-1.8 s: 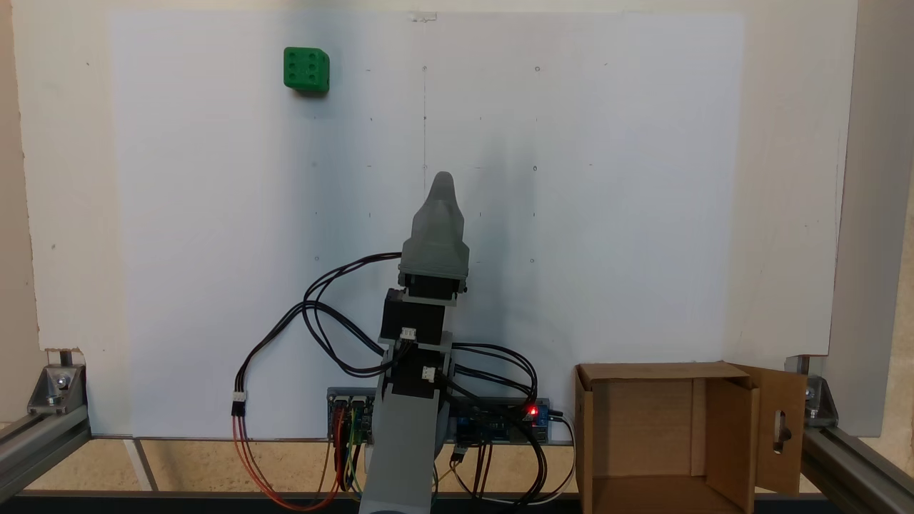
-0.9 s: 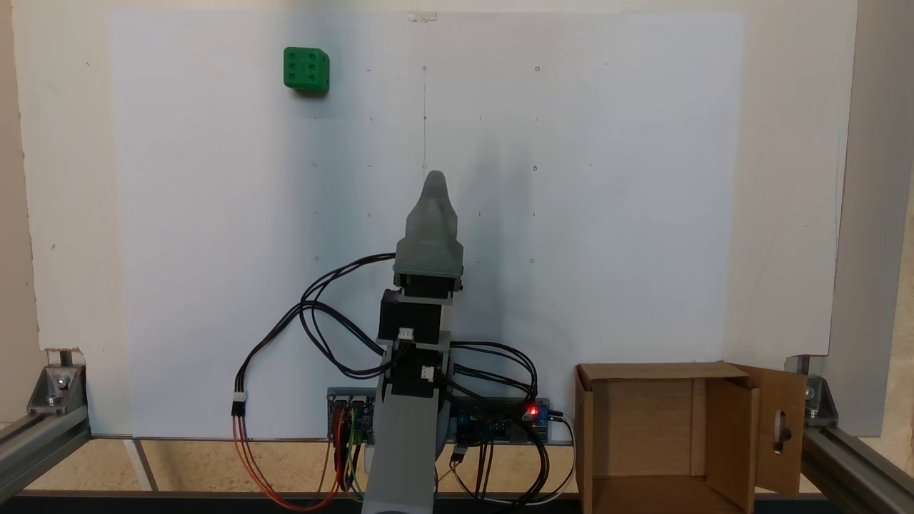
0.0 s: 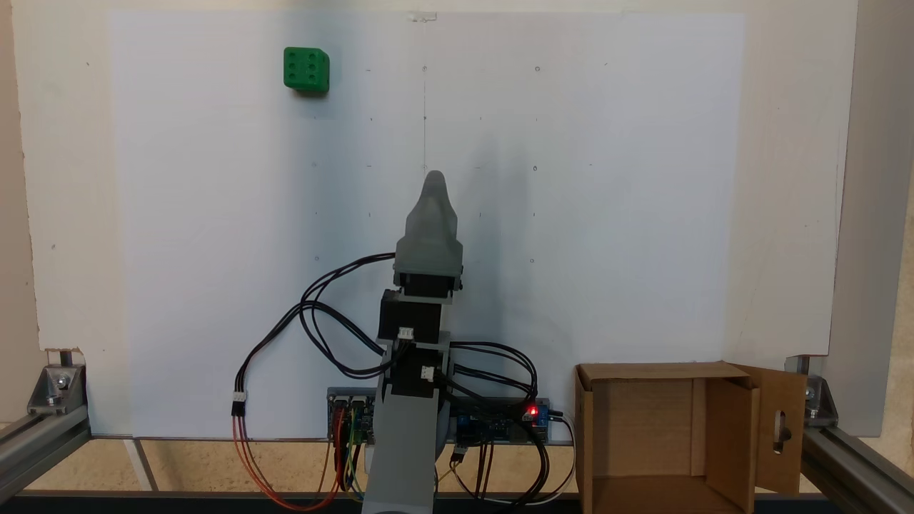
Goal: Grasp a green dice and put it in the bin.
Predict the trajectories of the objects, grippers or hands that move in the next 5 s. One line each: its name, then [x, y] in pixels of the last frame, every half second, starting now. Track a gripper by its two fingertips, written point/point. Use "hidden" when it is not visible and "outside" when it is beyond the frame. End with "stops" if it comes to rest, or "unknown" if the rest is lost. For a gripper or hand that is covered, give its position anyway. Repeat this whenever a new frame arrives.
gripper: [421, 253]/[427, 214] [425, 139]/[428, 146] [403, 126]/[406, 165] [354, 77]/[362, 141] outside/[283, 70] outside/[230, 49] outside/[223, 39] outside/[238, 43] outside/[260, 31] outside/[252, 23] outside/[258, 27]

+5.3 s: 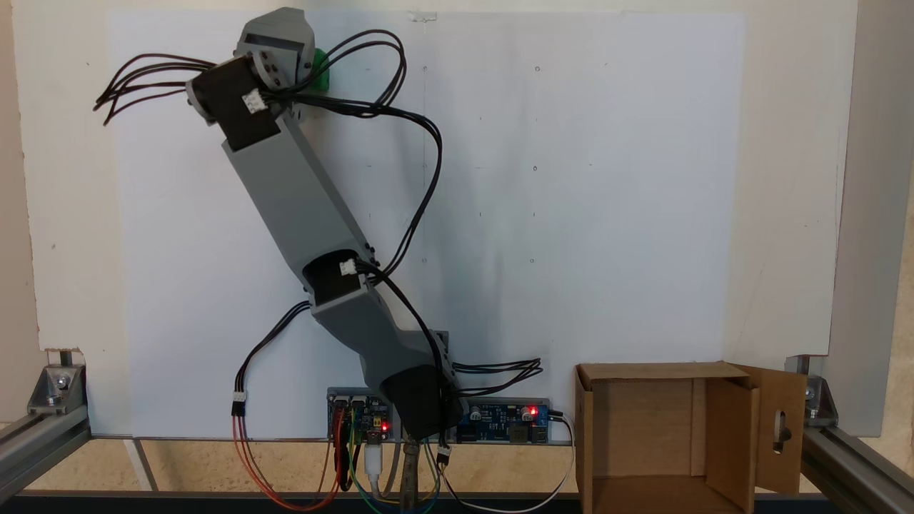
green dice: [306, 71] [306, 71] [306, 71] [308, 73] [308, 78] [317, 85] [331, 90] hidden [579, 267] [658, 400] [662, 425]
gripper: outside/[262, 29] outside/[275, 34] outside/[283, 36] outside/[288, 39] outside/[286, 40] [290, 5]/[289, 36] [320, 16]/[316, 47] [477, 40]/[460, 70] [721, 248]/[686, 260] [752, 434]/[717, 437] [755, 447]/[722, 448]

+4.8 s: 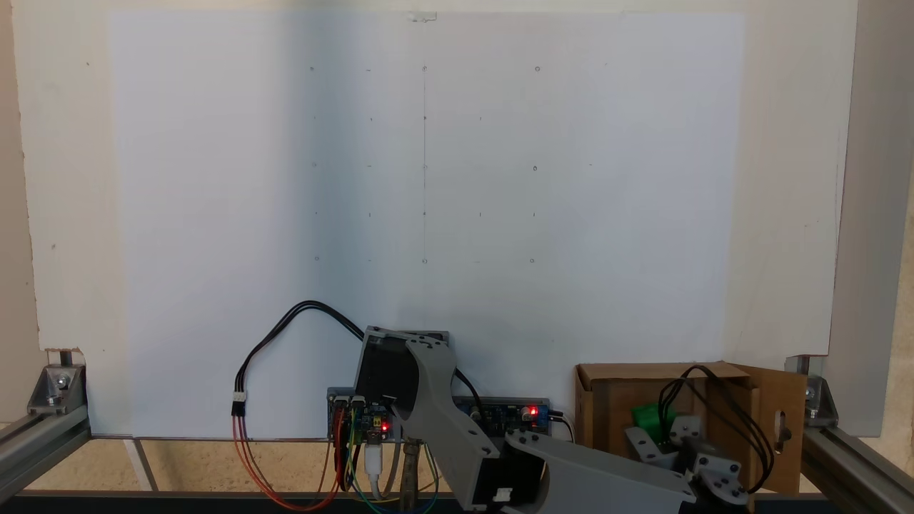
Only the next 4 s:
gripper: [738, 439]/[707, 442] [760, 460]/[712, 460] [860, 393]/[770, 383] [544, 71]/[509, 123] [413, 86]/[408, 118] [436, 135]/[428, 145] [431, 189]/[426, 170] [421, 247]/[417, 211] [420, 250]/[416, 212]

